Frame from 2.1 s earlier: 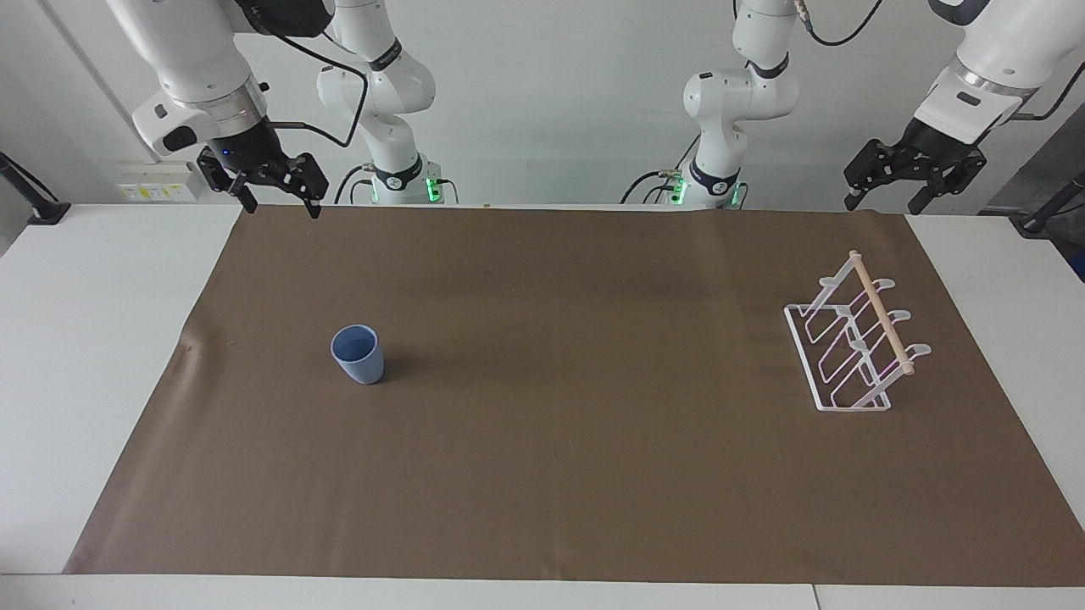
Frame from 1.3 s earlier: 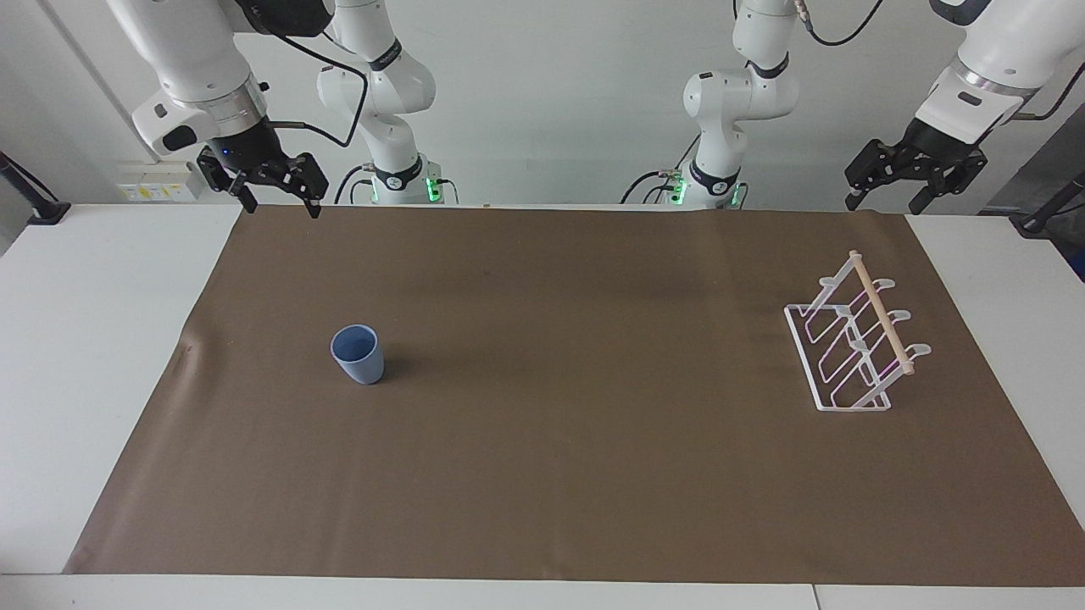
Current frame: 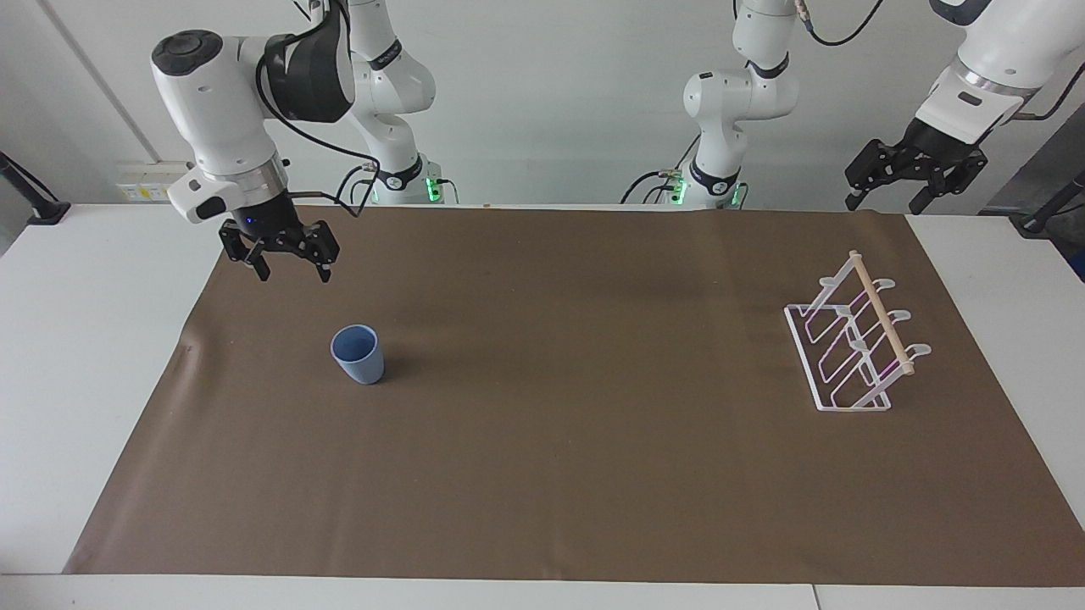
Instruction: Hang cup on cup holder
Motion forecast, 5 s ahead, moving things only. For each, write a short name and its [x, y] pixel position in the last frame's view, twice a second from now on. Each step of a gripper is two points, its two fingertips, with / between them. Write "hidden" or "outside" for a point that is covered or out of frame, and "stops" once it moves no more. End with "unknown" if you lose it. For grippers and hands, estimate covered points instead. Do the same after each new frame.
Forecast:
blue cup: [358, 354] [358, 354] [358, 354] [356, 354] [359, 345] [386, 317] [454, 294] [520, 249] [582, 216] [615, 207] [629, 208]
robot's left gripper: [855, 205]/[914, 208] [855, 205]/[914, 208] [855, 205]/[914, 208] [855, 205]/[914, 208] [855, 205]/[914, 208] [856, 205]/[916, 208] [859, 204]/[918, 207] [850, 200]/[909, 205] [806, 192]/[865, 214] [751, 180]/[799, 221] [688, 168]/[720, 211]
robot's right gripper: [267, 275]/[324, 276] [291, 339]/[344, 335] [304, 352]/[354, 347] [322, 355]/[342, 353] [335, 346]/[337, 345] [358, 318]/[361, 317] [426, 300]/[428, 299] [495, 261]/[496, 259] [560, 229]/[560, 227] [592, 220]/[593, 218] [605, 221]/[606, 219]

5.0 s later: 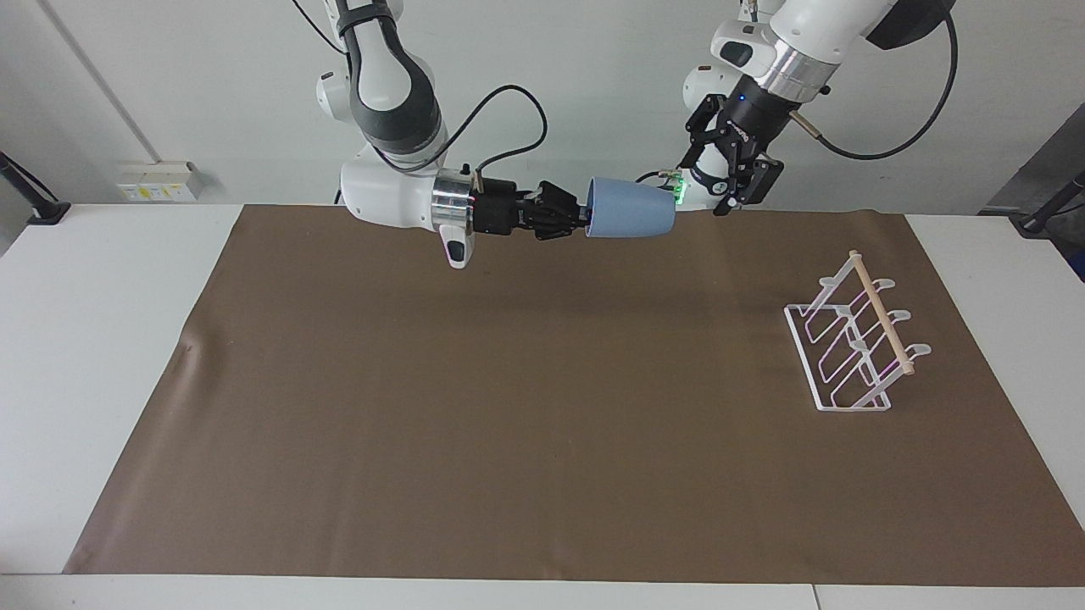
blue cup: [629, 208] [629, 208] [628, 208] [629, 208] [628, 208] [626, 207] [621, 209] [614, 214] [616, 221] [652, 233] [707, 244]
robot's left gripper: [688, 168]/[720, 211] [650, 173]/[678, 214] [649, 178]/[680, 219] [646, 186]/[678, 228] [631, 198]/[662, 242] [618, 192]/[650, 236] [613, 197]/[641, 238] [609, 199]/[636, 238] [606, 203]/[632, 239] [649, 220]/[679, 254] [707, 231]/[739, 261]
robot's right gripper: [605, 221]/[606, 219] [605, 222]/[606, 220] [604, 222]/[604, 220] [605, 223]/[605, 221] [605, 222]/[605, 221] [604, 221]/[605, 219] [599, 224]/[599, 222] [598, 226]/[600, 219] [577, 240]/[583, 210] [505, 277]/[520, 247] [428, 301]/[465, 280]

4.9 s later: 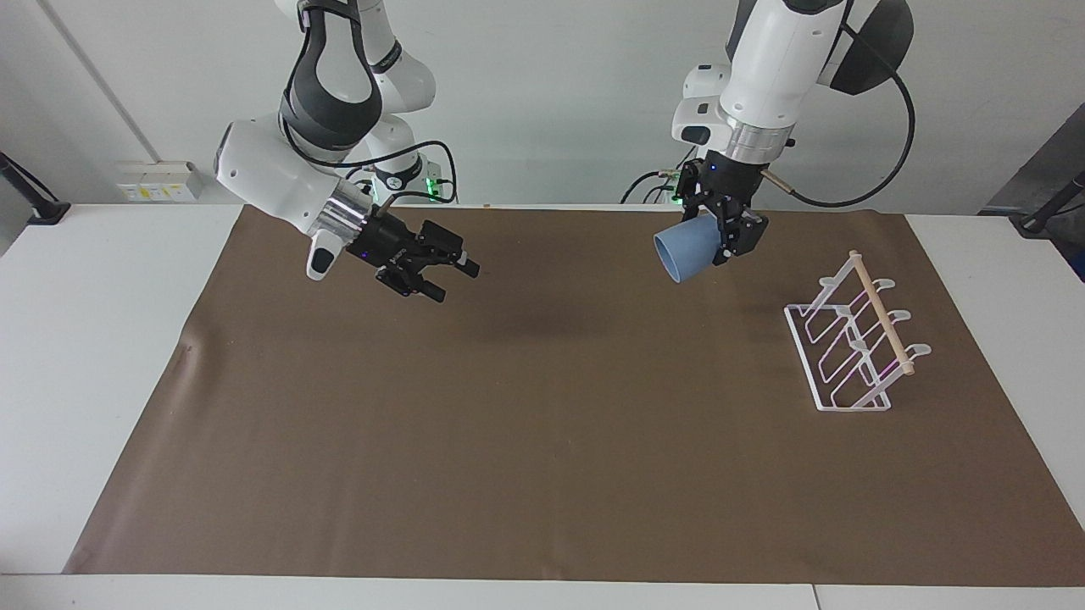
blue cup: [690, 246] [750, 240] [800, 246] [824, 278] [835, 311] [847, 317] [849, 317] [857, 322] [878, 329] [888, 337] [863, 354]
robot's left gripper: [689, 230]/[720, 261] [751, 225]/[785, 251] [796, 226]/[829, 249] [825, 264]/[845, 292] [848, 297]/[860, 328] [859, 302]/[866, 334] [860, 298]/[866, 332] [869, 305]/[874, 337] [887, 310]/[893, 342] [900, 321]/[906, 352] [894, 318]/[901, 353]
robot's right gripper: [445, 296]/[477, 273] [374, 310]/[423, 296] [312, 286]/[369, 280] [251, 229]/[313, 229] [252, 219]/[312, 220] stops

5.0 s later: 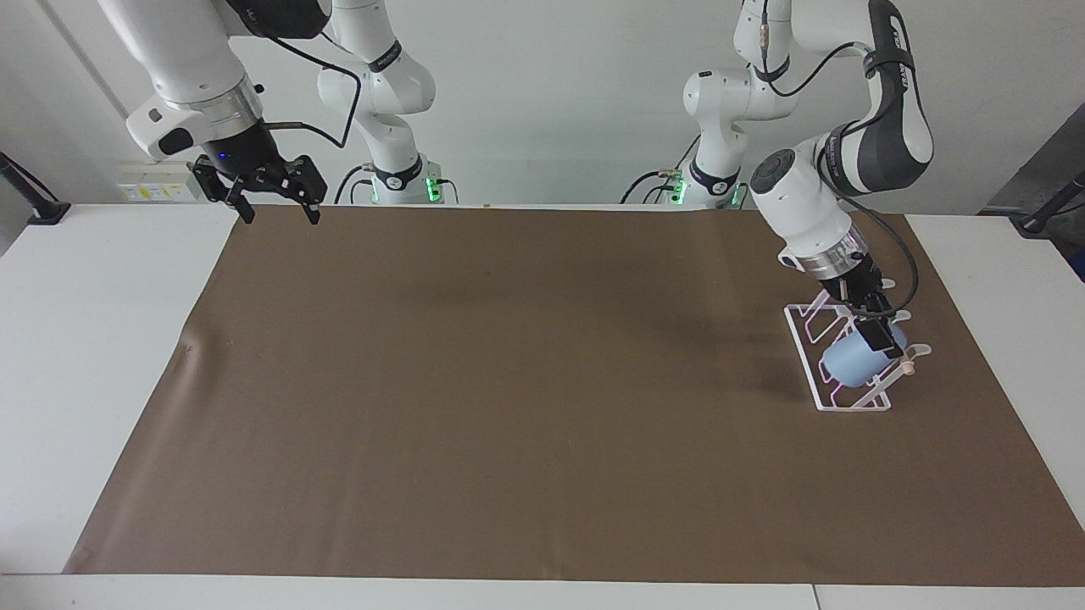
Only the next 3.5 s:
blue cup: [863, 354] [838, 359] stops
robot's left gripper: [894, 318]/[901, 353] [893, 316]/[901, 353] [879, 286]/[910, 321] [846, 233]/[897, 261] [815, 207]/[875, 222] [825, 195]/[888, 203] stops

